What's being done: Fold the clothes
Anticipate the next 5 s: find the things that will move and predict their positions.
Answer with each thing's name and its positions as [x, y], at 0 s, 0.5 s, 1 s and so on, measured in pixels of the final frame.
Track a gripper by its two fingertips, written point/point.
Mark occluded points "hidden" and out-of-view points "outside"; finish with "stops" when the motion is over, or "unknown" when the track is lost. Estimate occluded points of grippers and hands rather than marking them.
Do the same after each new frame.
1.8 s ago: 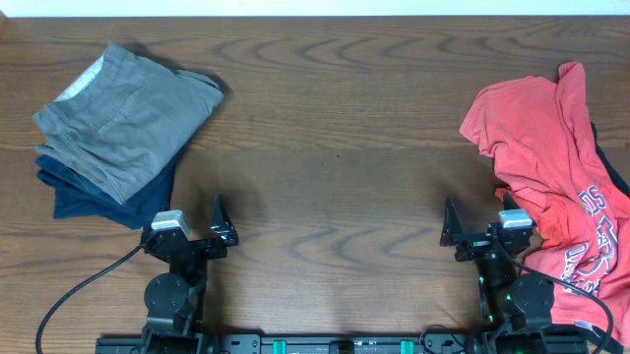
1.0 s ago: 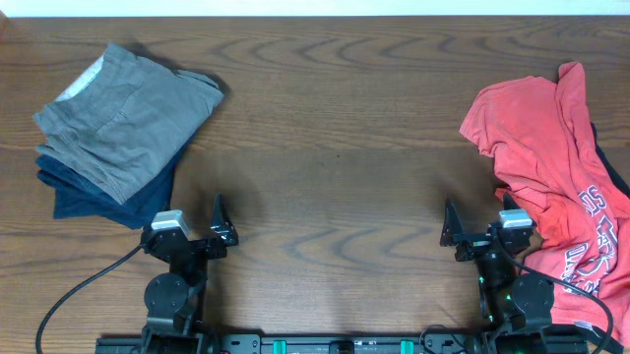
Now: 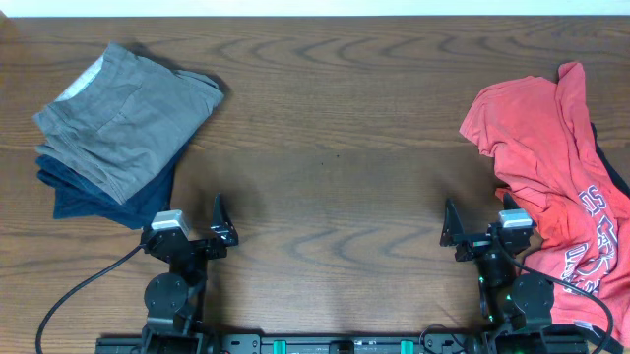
red printed T-shirt: [561, 192] [561, 192] [561, 192] [561, 192] [561, 192] [561, 192] [561, 192] [561, 192] [550, 188] [509, 180] [469, 180]
black garment: [583, 241] [583, 241] [583, 241] [583, 241] [583, 241] [583, 241] [583, 241] [583, 241] [581, 242] [570, 239] [556, 236]
robot's left gripper: [170, 203]/[219, 196] [170, 203]/[219, 196] [170, 203]/[219, 196] [170, 203]/[219, 196] [179, 203]/[228, 199] [191, 203]/[240, 200] [197, 199]/[245, 195] stops
robot's right gripper: [449, 199]/[501, 194] [449, 199]/[501, 194] [449, 199]/[501, 194] [449, 199]/[501, 194] [448, 201]/[498, 198] [465, 192]/[518, 197] [475, 178]/[525, 186] [503, 195]/[524, 200] [518, 158]/[518, 158] [392, 141]/[392, 141] [289, 139]/[297, 133]

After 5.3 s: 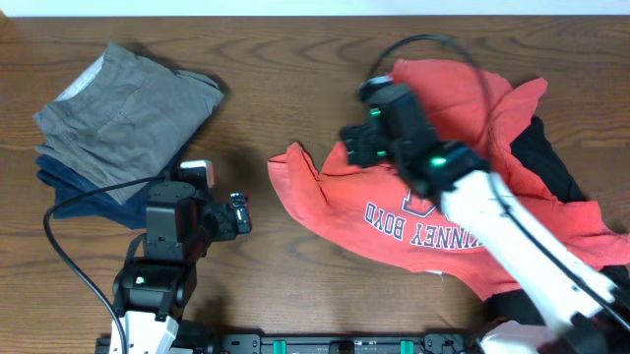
red printed T-shirt: [453, 187] [447, 186] [444, 184] [447, 183] [396, 144] [381, 144] [365, 143] [348, 143] [335, 143] stops
black garment: [547, 236] [539, 236] [533, 236] [532, 236] [512, 228] [507, 226] stops
robot's left gripper: [200, 198]/[247, 194] [248, 208]/[287, 198] [309, 227]/[345, 215] [322, 191]/[323, 191] [225, 84]/[228, 83] [255, 169]/[291, 154] [322, 221]/[362, 214] [315, 221]/[316, 221] [204, 188]/[228, 172] [239, 228]/[280, 211] [272, 234]/[305, 219]
robot's right gripper: [349, 134]/[386, 126] [485, 163]/[540, 181] [497, 167]/[552, 189] [497, 168]/[552, 190] [497, 169]/[552, 191] stops

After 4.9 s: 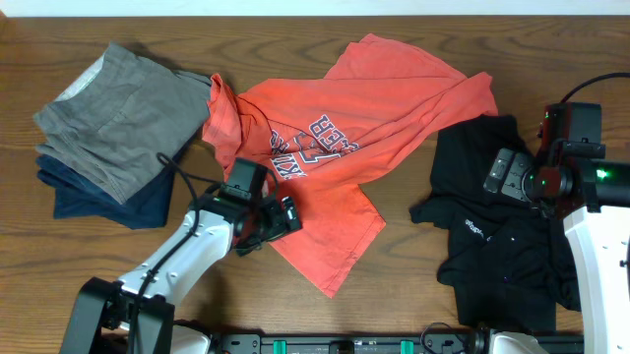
black garment: [502, 226] [502, 226] [502, 226] [502, 226] [502, 226] [502, 227] [506, 229] [524, 233] [547, 238] stops
robot's left gripper: [264, 238]/[302, 222] [284, 240]/[316, 225] [289, 233]/[310, 220] [296, 226]/[302, 222] [292, 233]/[292, 232] [227, 227]/[227, 227] [202, 226]/[203, 225] stops
robot's right gripper: [496, 174]/[552, 195] [496, 174]/[552, 195] [496, 175]/[551, 196] [496, 175]/[551, 196] [496, 177]/[551, 198] [476, 175]/[476, 175] [433, 164]/[433, 164] [484, 148]/[488, 148] [604, 198]/[613, 206] [538, 115]/[561, 131] [449, 134]/[473, 145]

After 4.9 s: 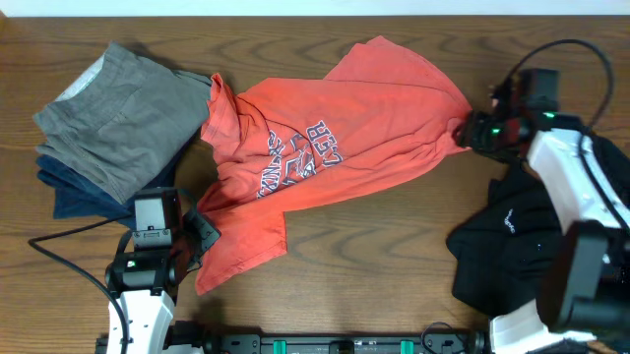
red printed T-shirt: [329, 145] [329, 145] [329, 145] [329, 145] [329, 145] [329, 146] [342, 152] [358, 160] [374, 167] [376, 138] [364, 20]
robot's left gripper: [203, 230]/[204, 229] [205, 231]/[206, 230] [205, 231]/[206, 230] [205, 231]/[206, 230] [205, 231]/[206, 230] [206, 231]/[207, 230] [206, 199]/[207, 199] [178, 145]/[179, 145] [166, 97]/[167, 97] [205, 17]/[206, 17] outside
robot's right gripper: [452, 134]/[477, 144] [444, 127]/[464, 138] [448, 126]/[460, 133] [448, 126]/[459, 132] [448, 127]/[458, 133] [454, 142]/[454, 142] [545, 136]/[545, 136] [590, 128]/[590, 128] outside [583, 29]/[583, 29] outside

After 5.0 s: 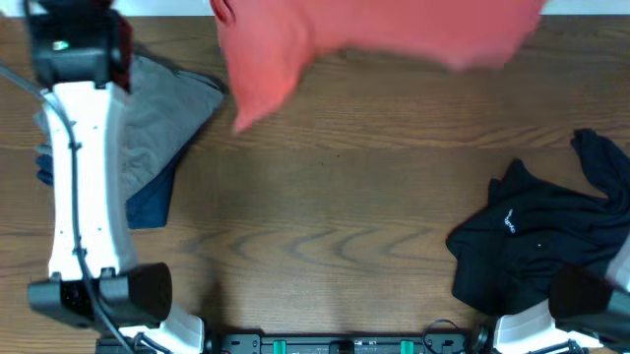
red printed T-shirt: [364, 20] [384, 61] [386, 138] [385, 127] [386, 110] [386, 109] stops
robot's left gripper: outside [229, 77]/[229, 76] [247, 209]/[248, 209] [236, 212]/[237, 212] [233, 146]/[234, 146] [240, 126]/[241, 125] [243, 119]/[243, 118] [244, 115]/[249, 114] [237, 127]/[258, 121] [231, 158]/[253, 151] [229, 164]/[251, 157]
robot's right gripper: outside [613, 64]/[613, 64] [559, 184]/[559, 184] [571, 195]/[571, 195] [567, 151]/[567, 151] [557, 126]/[557, 126] [552, 105]/[552, 105] [534, 112]/[535, 112] [516, 121]/[536, 133] [504, 172]/[518, 181] [501, 175]/[516, 183]

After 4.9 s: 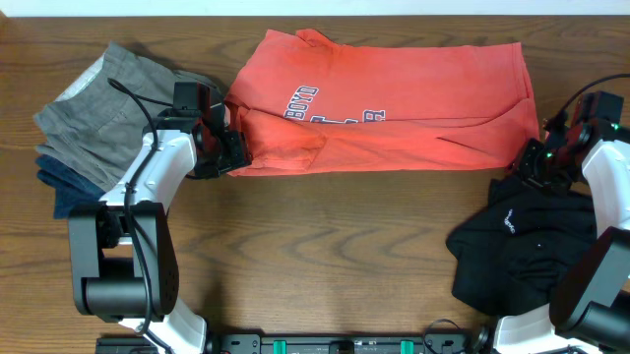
red printed T-shirt: [384, 105] [384, 105] [384, 105] [384, 105] [384, 105] [384, 105] [384, 105] [384, 105] [384, 105] [382, 108] [382, 138]
black garment: [549, 240] [554, 243] [559, 246] stops
robot's left gripper: [229, 164]/[251, 157] [228, 165]/[253, 157] [228, 164]/[253, 156] [223, 161]/[258, 151] [220, 172]/[253, 163] [227, 199]/[237, 195] [216, 182]/[249, 171] [219, 174]/[250, 158] [223, 168]/[253, 151] [233, 169]/[240, 165] [230, 207]/[231, 206]
robot's right gripper: [506, 171]/[521, 180] [506, 209]/[521, 218] [552, 205]/[567, 219] [517, 163]/[536, 175] [517, 165]/[537, 177] [522, 169]/[543, 181] [522, 166]/[545, 181] [515, 164]/[532, 184] [520, 153]/[534, 171] [526, 175]/[526, 175] [537, 206]/[537, 206]

